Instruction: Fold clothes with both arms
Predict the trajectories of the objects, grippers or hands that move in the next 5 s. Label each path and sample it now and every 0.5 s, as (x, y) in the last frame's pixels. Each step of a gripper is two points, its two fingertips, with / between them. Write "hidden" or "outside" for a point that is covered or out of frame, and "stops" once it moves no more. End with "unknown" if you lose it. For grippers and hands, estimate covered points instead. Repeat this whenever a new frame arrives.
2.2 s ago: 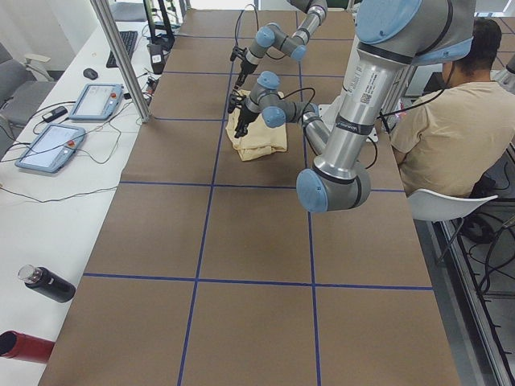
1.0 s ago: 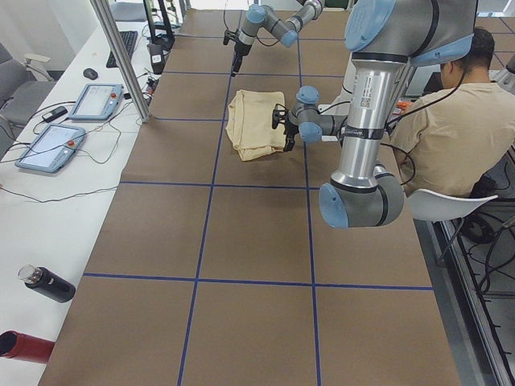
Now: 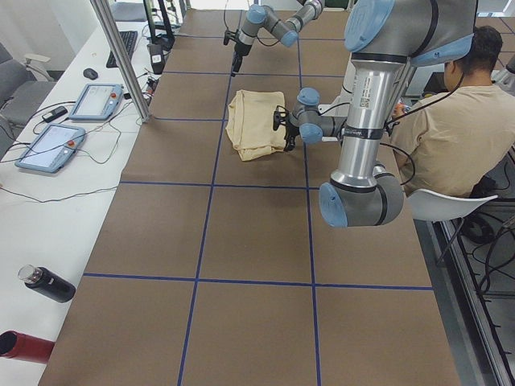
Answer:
pale yellow shirt: (257, 125) (257, 125) (256, 125) (255, 125) (249, 128) (235, 134) (224, 139) stops
robot's left gripper: (285, 151)/(286, 140) (284, 151)/(284, 141) (283, 151)/(283, 143) (282, 146)/(282, 145) (267, 150)/(267, 149) (218, 158)/(218, 158) (179, 140)/(179, 140) (168, 143)/(172, 137) (168, 156)/(179, 144) (171, 160)/(181, 148) (171, 160)/(181, 148)
robot's right gripper: (233, 76)/(234, 67) (233, 76)/(234, 67) (233, 76)/(234, 67) (233, 76)/(234, 67) (233, 76)/(234, 67) (233, 77)/(235, 67) (234, 77)/(235, 68) (235, 80)/(236, 70) (240, 92)/(244, 83) (242, 111)/(247, 102) (241, 118)/(244, 112)

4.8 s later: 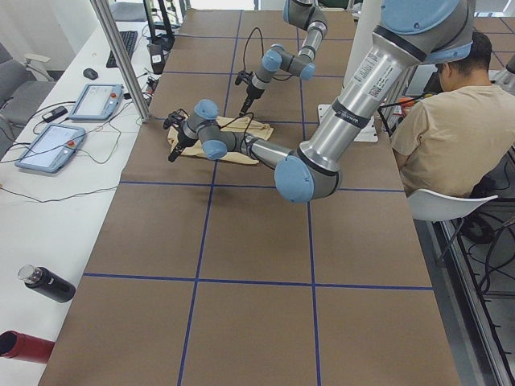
pale yellow shirt: (222, 141) (222, 141) (223, 140) (231, 133) (238, 127) stops
robot's right gripper: (241, 115)/(245, 108) (243, 120)/(246, 115) (246, 122)/(248, 118) (249, 119)/(249, 119) (260, 103)/(260, 103) (262, 102)/(263, 99) (259, 103)/(261, 92) (272, 108)/(272, 95) (276, 114)/(275, 101) (278, 112)/(276, 98) (277, 109)/(274, 95)

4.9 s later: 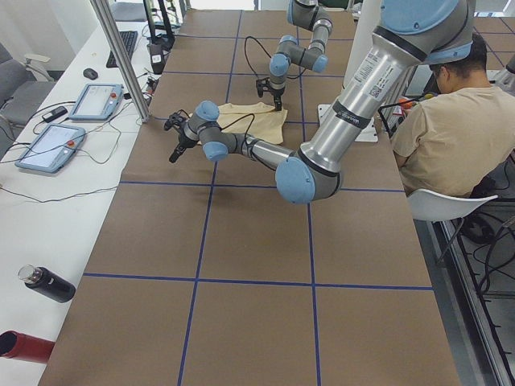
robot's left gripper: (172, 161)/(182, 148) (172, 161)/(182, 148) (173, 161)/(183, 148) (173, 160)/(184, 148) (174, 160)/(184, 148) (174, 161)/(184, 148) (174, 162)/(185, 150) (177, 159)/(188, 146) (209, 148)/(216, 131) (252, 142)/(255, 125) (275, 144)/(275, 129)
robot's right gripper: (278, 110)/(275, 96) (277, 99)/(274, 85) (275, 95)/(271, 81) (254, 102)/(252, 89) (244, 106)/(243, 93) (243, 108)/(242, 95) (237, 103)/(236, 89) (229, 89)/(228, 75) (239, 79)/(239, 67) (256, 82)/(257, 72) (261, 84)/(262, 75)

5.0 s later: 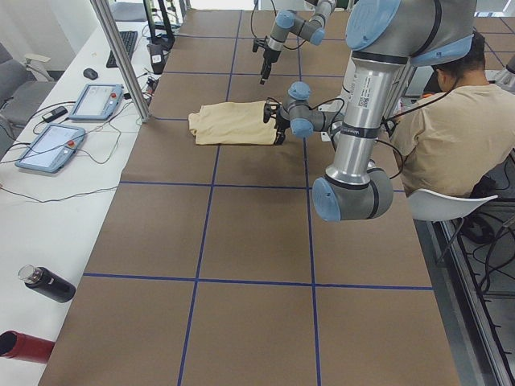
robot's right gripper: (262, 84)/(262, 76) (262, 85)/(262, 76) (262, 85)/(263, 77) (263, 85)/(263, 77) (263, 86)/(263, 77) (267, 91)/(268, 83) (276, 105)/(280, 97) (277, 111)/(280, 105) (279, 112)/(282, 108) stops

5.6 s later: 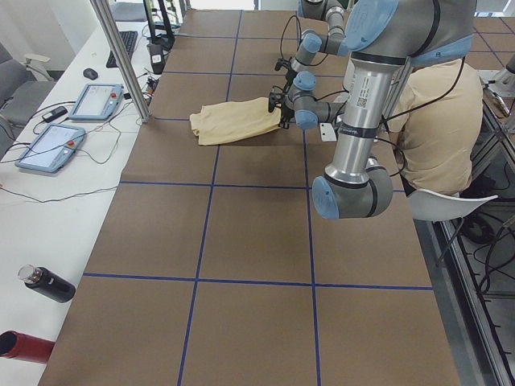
pale yellow shirt: (239, 121) (250, 120) (261, 120) (259, 120) (255, 119) (253, 119) stops
robot's left gripper: (280, 126)/(280, 126) (302, 110)/(302, 110) (300, 116)/(300, 115) (277, 119)/(277, 119) (258, 117)/(258, 116) (244, 121)/(244, 120) (239, 127)/(239, 127) (237, 127)/(237, 123) (233, 129)/(238, 115) stops
robot's right gripper: (280, 102)/(281, 102) (305, 89)/(305, 88) (294, 91)/(294, 91) (269, 88)/(270, 88) (256, 87)/(256, 87) (243, 95)/(243, 95) (238, 97)/(238, 97) (236, 98)/(237, 95) (239, 102)/(243, 93) (248, 113)/(250, 106) (232, 111)/(233, 107)

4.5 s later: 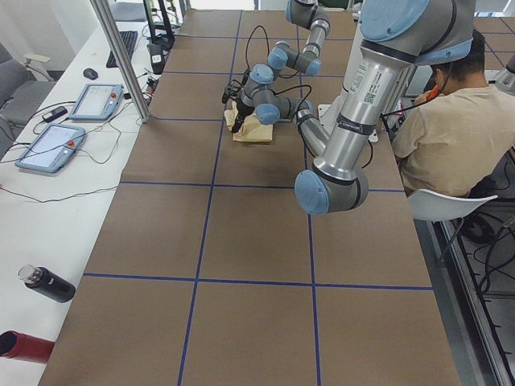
robot's left gripper: (233, 132)/(239, 117) (234, 132)/(239, 117) (234, 131)/(240, 117) (236, 127)/(242, 112) (230, 136)/(239, 122) (203, 173)/(220, 160) (199, 237)/(213, 216) (217, 265)/(230, 239) (234, 288)/(246, 260) (237, 285)/(245, 255) (234, 282)/(242, 252)
robot's right gripper: (248, 113)/(250, 106) (232, 111)/(233, 107) (206, 104)/(208, 100) (210, 83)/(213, 74) (229, 45)/(228, 36) (247, 15)/(243, 7) (268, 9)/(265, 2) stops

